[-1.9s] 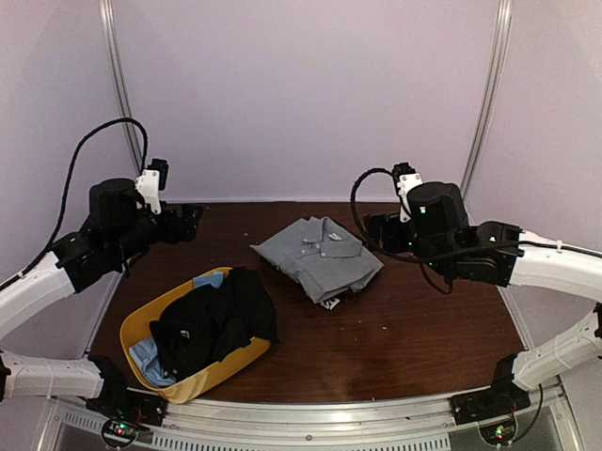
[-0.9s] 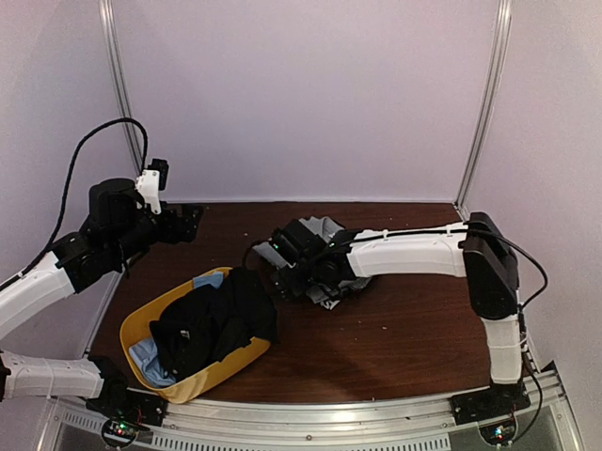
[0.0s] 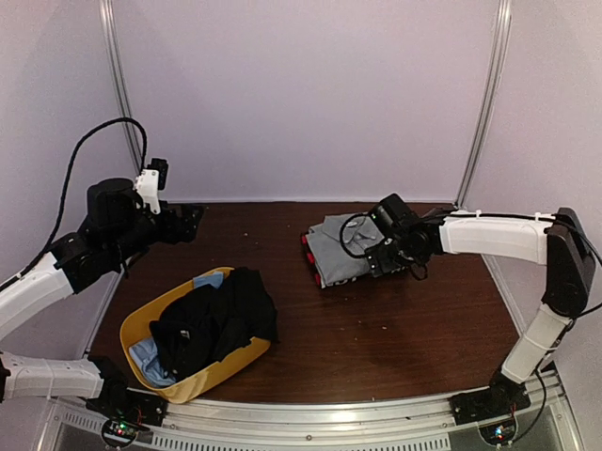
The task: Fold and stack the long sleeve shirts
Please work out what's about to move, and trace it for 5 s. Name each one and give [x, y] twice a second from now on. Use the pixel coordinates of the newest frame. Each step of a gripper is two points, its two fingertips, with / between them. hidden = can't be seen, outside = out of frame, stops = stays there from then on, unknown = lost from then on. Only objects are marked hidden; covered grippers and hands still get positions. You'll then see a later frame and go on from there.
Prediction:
stack of folded shirts with grey top: [356, 249] [364, 249] [384, 246] [440, 240] [459, 240] stops
yellow laundry basket: [194, 336] [194, 336] [194, 336] [194, 336] [194, 336] [189, 316] [181, 276] [160, 254] [148, 247] stops
black long sleeve shirt: [214, 320] [214, 320] [214, 320] [214, 320] [214, 320] [206, 299] [190, 256] [166, 234] [152, 227] stops
light blue shirt: [179, 334] [179, 334] [179, 334] [179, 334] [179, 334] [178, 313] [175, 272] [159, 249] [148, 240] stops
robot's left gripper: [167, 204]/[202, 209] [168, 205]/[204, 209] [172, 207]/[206, 212] [178, 216]/[212, 222] [188, 266]/[218, 278] [204, 276]/[213, 280] [175, 234]/[176, 234] [140, 217]/[142, 217] [111, 210]/[124, 213] [114, 193]/[133, 196] [149, 225]/[175, 228]
robot's right gripper: [375, 262]/[408, 250] [297, 253]/[330, 241] [338, 256]/[369, 248] [402, 241]/[431, 238] [394, 228]/[426, 224] [384, 234]/[417, 228] [381, 230]/[415, 225] [376, 237]/[408, 231] [366, 245]/[399, 238] [358, 249]/[392, 241] [359, 256]/[393, 248]

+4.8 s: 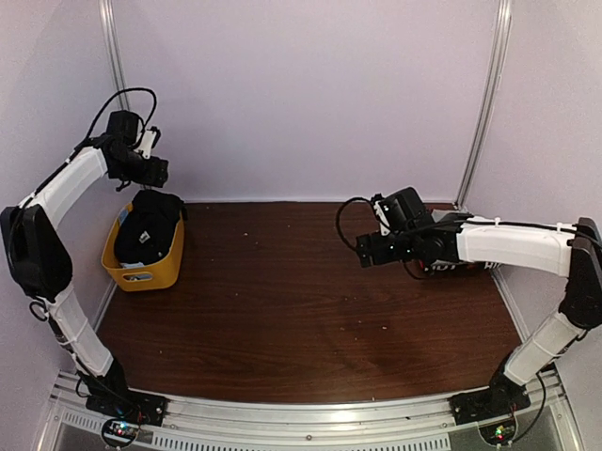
black long sleeve shirt: [150, 226] [147, 228] [143, 227] [143, 227] [143, 226] [160, 137] [231, 200] [301, 274] [301, 274] [301, 274] [322, 263]
robot's left gripper: [141, 176]/[166, 180] [155, 230]/[172, 232] [147, 226]/[171, 228] [137, 225]/[160, 223] [151, 223]/[151, 223] [175, 26]/[175, 26] [337, 153]/[338, 152] [330, 220]/[349, 228] [260, 259]/[286, 275] [238, 270]/[265, 284] [242, 283]/[264, 296]
robot's right gripper: [357, 250]/[392, 243] [357, 260]/[392, 252] [357, 266]/[391, 258] [355, 267]/[390, 259] [354, 268]/[389, 260] [361, 256]/[397, 250] [395, 235]/[430, 238] [401, 235]/[436, 239] [347, 255]/[381, 249] [331, 254]/[346, 249] [384, 203]/[384, 203]

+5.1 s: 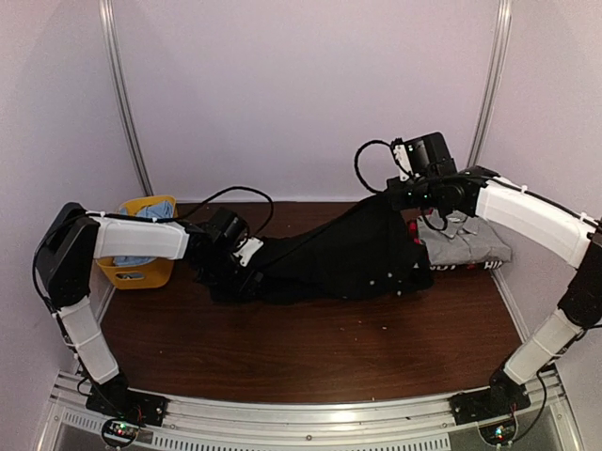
black long sleeve shirt: [329, 258] [337, 256] [325, 271] [325, 273] [326, 270] [334, 252] [350, 225] [348, 217] [349, 227] [350, 238] [346, 250]
robot's left gripper: [246, 283]/[264, 294] [259, 258]/[278, 273] [267, 254]/[286, 273] [263, 264]/[277, 280] [273, 266]/[273, 266] [246, 186]/[246, 186] [217, 117]/[217, 117] [206, 95]/[206, 95] [228, 126]/[228, 126] [258, 153]/[258, 153] [241, 196]/[268, 198]
robot's right gripper: [394, 191]/[394, 191] [403, 193]/[403, 193] [411, 243]/[411, 243] [406, 249]/[406, 249] [406, 248]/[406, 248] [418, 206]/[418, 206] [423, 173]/[423, 173] [417, 155]/[417, 155] [408, 176]/[408, 176] [411, 165]/[411, 165] [418, 209]/[440, 218]

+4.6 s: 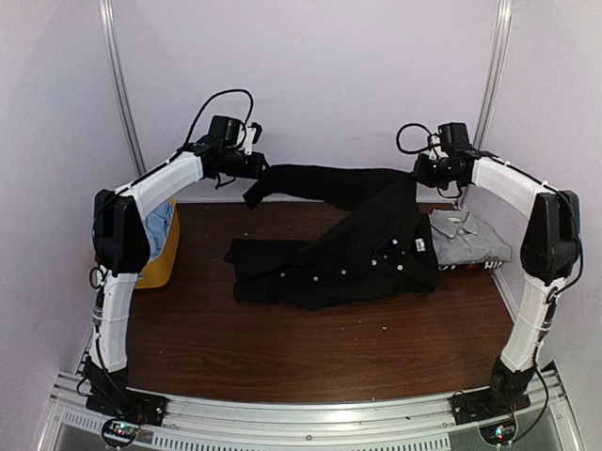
black long sleeve shirt: [350, 241] [345, 253] [343, 257] [343, 257] [330, 259] [307, 262] [319, 271] [325, 274] stops
robot's left gripper: [258, 167]/[268, 168] [237, 206]/[264, 210] [253, 280]/[279, 295] [252, 293]/[270, 305] [267, 296]/[267, 296] [239, 206]/[239, 206] [241, 237]/[241, 237] [250, 233]/[256, 233] [236, 227]/[253, 226] [240, 265]/[258, 267] [235, 279]/[254, 284]
robot's right gripper: [415, 174]/[416, 175] [418, 215]/[442, 223] [412, 279]/[439, 282] [416, 283]/[443, 284] [427, 270]/[427, 270] [440, 225]/[440, 225] [437, 239]/[437, 239] [427, 252]/[439, 253] [410, 256]/[432, 256] [382, 291]/[403, 288] [403, 299]/[427, 295]

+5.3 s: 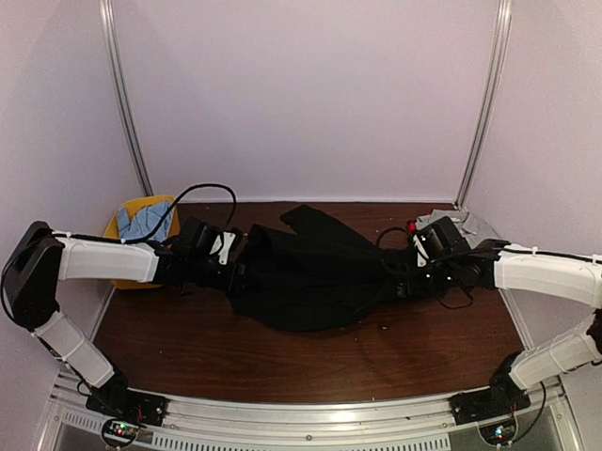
black long sleeve shirt: [325, 273] [325, 273] [325, 273] [325, 273] [335, 264] [333, 269] [333, 270] [333, 271] [333, 272] [334, 270] [339, 261]
robot's left gripper: [233, 277]/[252, 282] [232, 276]/[251, 281] [230, 278]/[250, 283] [225, 278]/[246, 284] [228, 273]/[251, 280] [242, 295]/[263, 306] [246, 304]/[263, 315] [244, 316]/[260, 326] [251, 322]/[252, 322] [254, 291]/[254, 291] [210, 197]/[210, 197]
robot's right gripper: [391, 284]/[417, 285] [404, 283]/[426, 292] [401, 282]/[414, 290] [408, 276]/[408, 276] [435, 239]/[435, 239] [438, 255]/[438, 255] [436, 257]/[436, 257] [435, 260]/[435, 260] [434, 264]/[434, 264] [436, 264]/[436, 264] [440, 206]/[440, 206]

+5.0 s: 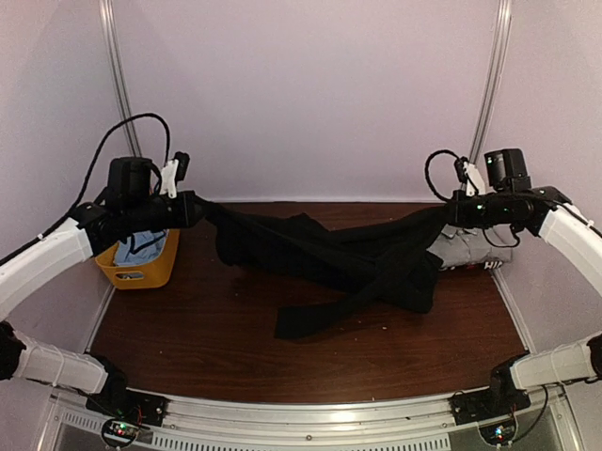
black long sleeve shirt: [339, 261] [353, 229] [385, 266] [374, 286] [368, 296] stops
robot's left gripper: [211, 207]/[211, 207] [190, 131]/[190, 131] [224, 290]/[224, 290] [246, 364]/[248, 365] [267, 314]/[282, 325] [280, 316]/[288, 321] [277, 351]/[284, 357] [262, 291]/[282, 302] [273, 302]/[291, 311] [284, 306]/[293, 310] [289, 301]/[290, 301]
robot's right gripper: [440, 212]/[440, 212] [448, 155]/[448, 155] [456, 171]/[456, 171] [478, 191]/[478, 191] [473, 225]/[473, 225] [469, 225]/[469, 225] [466, 227]/[466, 227] [463, 230]/[463, 230] stops

